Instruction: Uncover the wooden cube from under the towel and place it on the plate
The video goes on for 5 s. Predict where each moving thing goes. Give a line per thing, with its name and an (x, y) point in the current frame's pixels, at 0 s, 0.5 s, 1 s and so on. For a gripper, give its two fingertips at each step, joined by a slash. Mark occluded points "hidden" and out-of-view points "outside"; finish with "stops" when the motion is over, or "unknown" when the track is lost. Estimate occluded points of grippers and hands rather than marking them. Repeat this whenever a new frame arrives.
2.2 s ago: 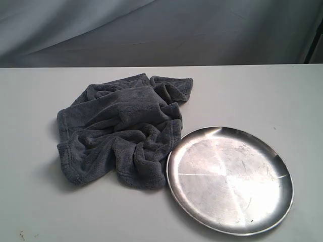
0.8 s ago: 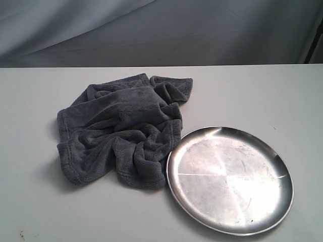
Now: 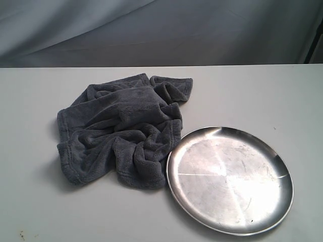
robot's right gripper: outside outside outside outside (263, 50)/(263, 50) (171, 115)/(171, 115) (96, 101)/(96, 101) (162, 56)/(162, 56) (201, 97)/(201, 97) (151, 146)/(151, 146) (118, 121)/(118, 121)

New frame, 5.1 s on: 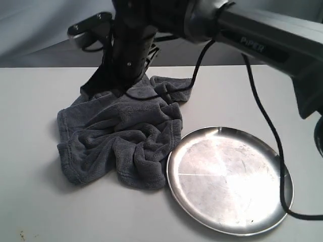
dark grey towel: (122, 130) (122, 130) (122, 130) (122, 130) (122, 130) (122, 130) (122, 130) (122, 130) (122, 130) (121, 131) (106, 140)
robot's right gripper: (117, 98)/(117, 98) (171, 74)/(182, 72) (170, 105)/(195, 101) (167, 117)/(190, 114) (166, 124)/(185, 122) (171, 126)/(174, 125) (172, 120)/(174, 120) (170, 104)/(173, 104) (165, 88)/(168, 88) (151, 79)/(154, 79) (112, 96)/(115, 95)

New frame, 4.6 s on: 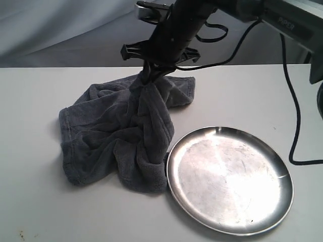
dark grey towel: (121, 132) (102, 142) (98, 143) stops
robot's right gripper: (143, 82)/(146, 82) (104, 99)/(107, 98) (83, 108)/(97, 103) (88, 110)/(120, 96) (148, 86)/(172, 69) (179, 90)/(206, 86) (187, 108)/(212, 103) (180, 112)/(203, 110) (186, 110)/(193, 110) (186, 101)/(187, 101) (182, 77)/(183, 77)

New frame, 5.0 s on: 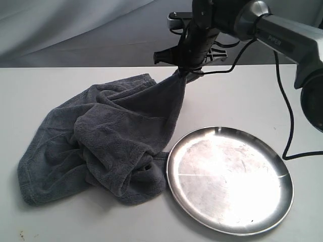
dark grey towel: (99, 141) (97, 138) (94, 136) (89, 142) (80, 141) (74, 150) (72, 160) (72, 171) (70, 178) (68, 180) (67, 180)
robot's right gripper: (182, 75)/(183, 75) (159, 62)/(161, 62) (104, 49)/(105, 48) (26, 61)/(28, 60) outside outside outside outside outside (38, 156)/(40, 155) (56, 174)/(75, 158)

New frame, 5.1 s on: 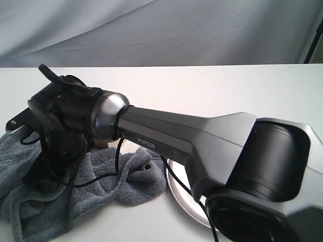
robot's right gripper: (55, 176)/(76, 156) (38, 166)/(73, 135) (62, 153)/(89, 120) (84, 138)/(113, 103) (76, 134)/(104, 99) (81, 142)/(106, 108) (88, 136)/(113, 102) (93, 138)/(119, 107) (94, 140)/(122, 112) (97, 147)/(124, 119) (97, 150)/(124, 122)

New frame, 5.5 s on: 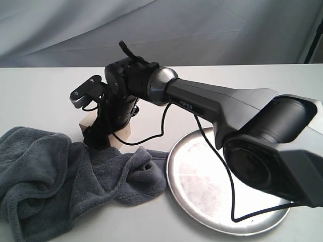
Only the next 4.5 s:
wooden cube: (105, 129) (106, 128) (106, 127) (114, 115) (126, 104) (136, 95) (147, 82) (169, 88) (206, 91) (224, 106)
robot's right gripper: (97, 145)/(121, 122) (97, 145)/(120, 122) (98, 143)/(120, 121) (100, 130)/(123, 109) (116, 116)/(141, 99) (122, 108)/(147, 90) (134, 95)/(159, 79) (155, 101)/(182, 82) (189, 105)/(217, 87) (211, 126)/(243, 105)

